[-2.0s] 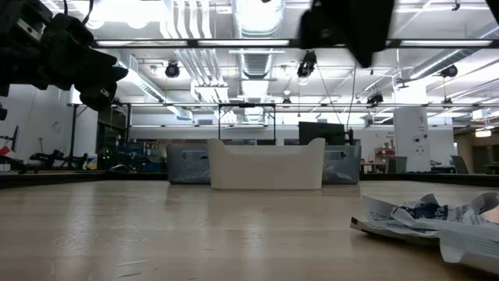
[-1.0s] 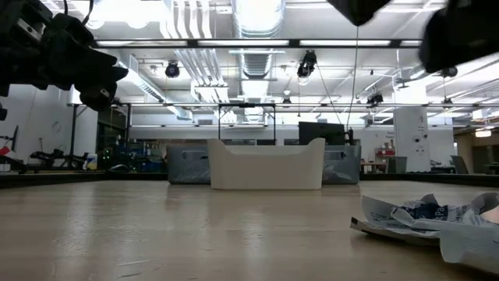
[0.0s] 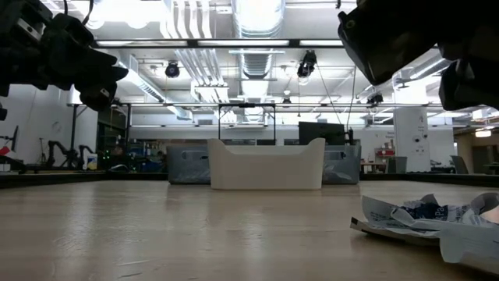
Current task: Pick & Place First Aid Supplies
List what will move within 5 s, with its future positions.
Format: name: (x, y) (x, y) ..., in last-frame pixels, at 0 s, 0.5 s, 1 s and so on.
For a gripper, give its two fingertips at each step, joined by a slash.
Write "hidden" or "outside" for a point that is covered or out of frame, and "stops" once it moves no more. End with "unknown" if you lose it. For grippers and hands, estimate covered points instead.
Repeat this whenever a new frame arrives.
adhesive bandage: (493, 214) (493, 214) (494, 214) hidden hidden (478, 169) (319, 98) (286, 102) (275, 118) hidden hidden
crumpled blue and white wrapper: (437, 213) (432, 212) (425, 211) (420, 210) stops
robot's right gripper: outside outside outside outside outside outside (336, 110)/(336, 110) (287, 117)/(287, 117) (284, 115)/(284, 115) (278, 151)/(278, 151) (273, 164)/(273, 164)

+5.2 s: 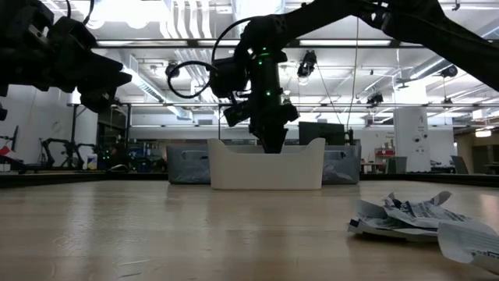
robot's right gripper: (274, 165)/(274, 165) (278, 173)/(278, 173) (275, 172)/(273, 172) (278, 138)/(276, 139) (273, 55)/(276, 64) outside (442, 15)/(431, 44) outside outside outside outside

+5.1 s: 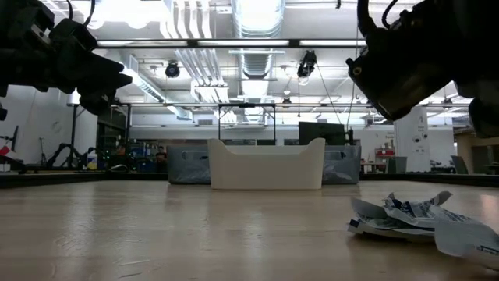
adhesive bandage: hidden hidden (496, 216) hidden hidden (279, 117) (254, 121) (271, 129) (278, 148) hidden hidden
white-backed adhesive bandage: (474, 244) (476, 236) (475, 229) (481, 227) stops
crumpled blue and white wrapper: (418, 210) (407, 208) (391, 206) stops
torn printed paper wrapper: (405, 222) (402, 221) (391, 217) stops
robot's right gripper: outside outside outside outside outside (302, 127)/(302, 127) (250, 124)/(250, 124) (281, 125)/(281, 125) (286, 154)/(286, 154) (283, 162)/(283, 162) (271, 161)/(271, 161)

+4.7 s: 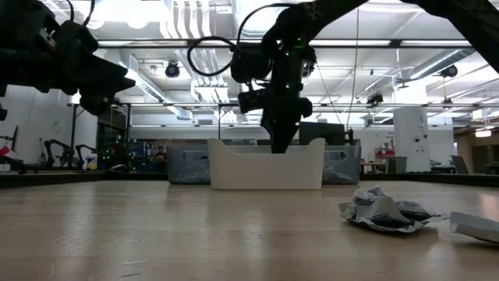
white-backed adhesive bandage: (483, 229) (483, 229) (483, 229) (483, 229) (483, 229) (483, 229) (483, 229) (483, 229) (484, 227) (485, 224) (493, 222)
robot's right gripper: (276, 162)/(276, 162) (272, 161)/(271, 161) (272, 111)/(273, 115) (316, 88)/(317, 95) (422, 76)/(412, 93) outside outside outside outside outside outside

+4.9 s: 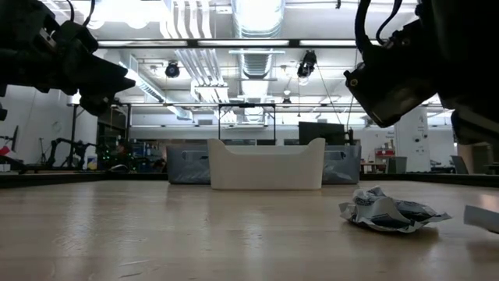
white-backed adhesive bandage: (493, 222) hidden (347, 88) (314, 108) (281, 129) hidden hidden hidden hidden hidden hidden
robot's right gripper: outside outside (375, 101)/(375, 101) (259, 109)/(259, 109) (277, 122)/(277, 122) (284, 159)/(284, 159) (275, 164)/(275, 164) (277, 163)/(275, 162) (294, 121)/(296, 123) (347, 99)/(347, 103) (397, 121)/(395, 128)

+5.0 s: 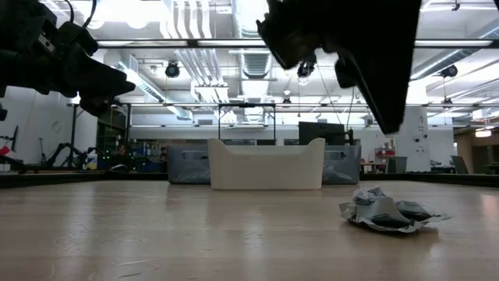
crumpled blue and white wrapper: (393, 206) (393, 206) (393, 206) (392, 202) (391, 202) (412, 203) (447, 173) (437, 150) (373, 120) (331, 105) (320, 106)
torn printed paper wrapper: (394, 216) (394, 216) (394, 216) (394, 211) (393, 211) (412, 211) stops
robot's right gripper: (397, 121)/(395, 128) (414, 173)/(410, 176) (433, 197)/(428, 198) (439, 219)/(436, 217) (436, 219)/(436, 219) (460, 217)/(460, 217) (471, 173)/(471, 173) (497, 144)/(497, 144) (385, 129)/(385, 129) (340, 98)/(340, 98) (329, 122)/(329, 122)

